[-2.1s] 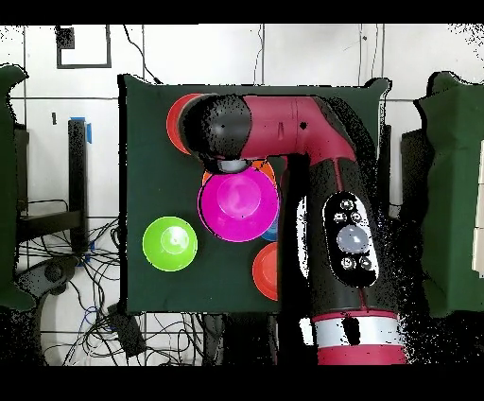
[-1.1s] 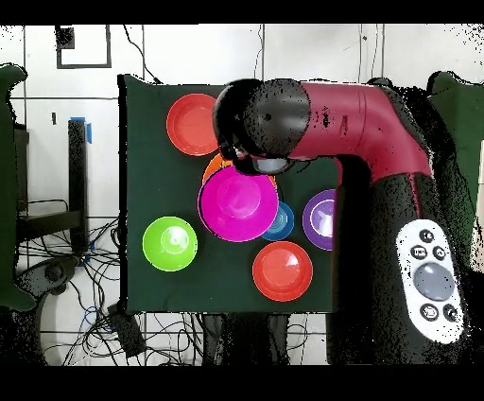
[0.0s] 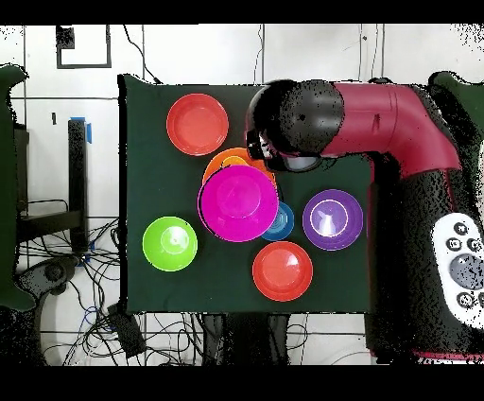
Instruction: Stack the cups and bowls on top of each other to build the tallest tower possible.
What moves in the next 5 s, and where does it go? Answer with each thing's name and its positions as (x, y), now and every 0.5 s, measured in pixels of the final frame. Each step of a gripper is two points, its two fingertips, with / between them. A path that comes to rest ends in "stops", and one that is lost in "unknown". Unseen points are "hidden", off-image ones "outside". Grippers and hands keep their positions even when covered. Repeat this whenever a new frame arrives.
gripper: (270, 147)/(290, 142) (266, 152)/(284, 147) (261, 156)/(278, 151) (259, 155)/(275, 150) (264, 159)/(281, 153) (273, 161)/(290, 154) (283, 155)/(300, 149) (299, 142)/(315, 135) (294, 141)/(310, 133) (287, 146)/(302, 139) (285, 148)/(299, 141)

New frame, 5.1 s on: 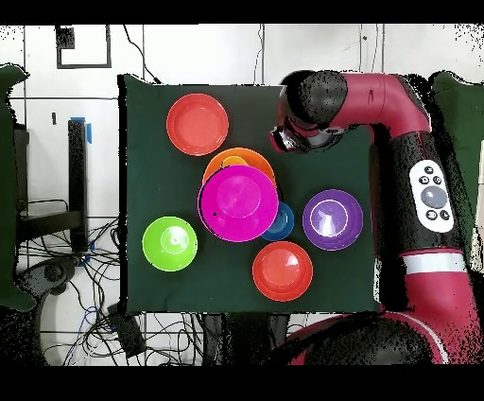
gripper: (285, 148)/(299, 141) (290, 144)/(305, 136) (299, 136)/(315, 128) (301, 138)/(316, 131) (297, 142)/(312, 136) (296, 143)/(310, 137) (299, 141)/(313, 135) (306, 144)/(320, 137) (310, 148)/(322, 139) (309, 149)/(318, 138) (301, 152)/(308, 139)

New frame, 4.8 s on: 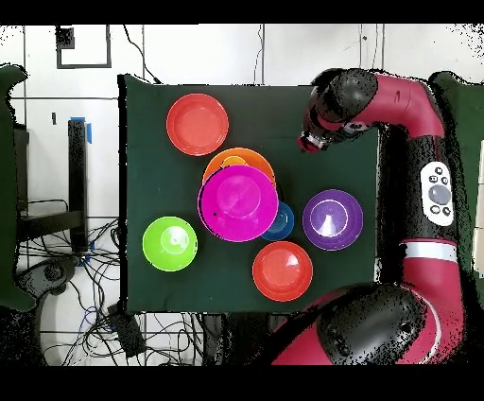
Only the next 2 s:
gripper: (306, 149)/(314, 137) (292, 156)/(297, 143) (289, 153)/(294, 140) (308, 144)/(314, 131) (315, 144)/(321, 131)

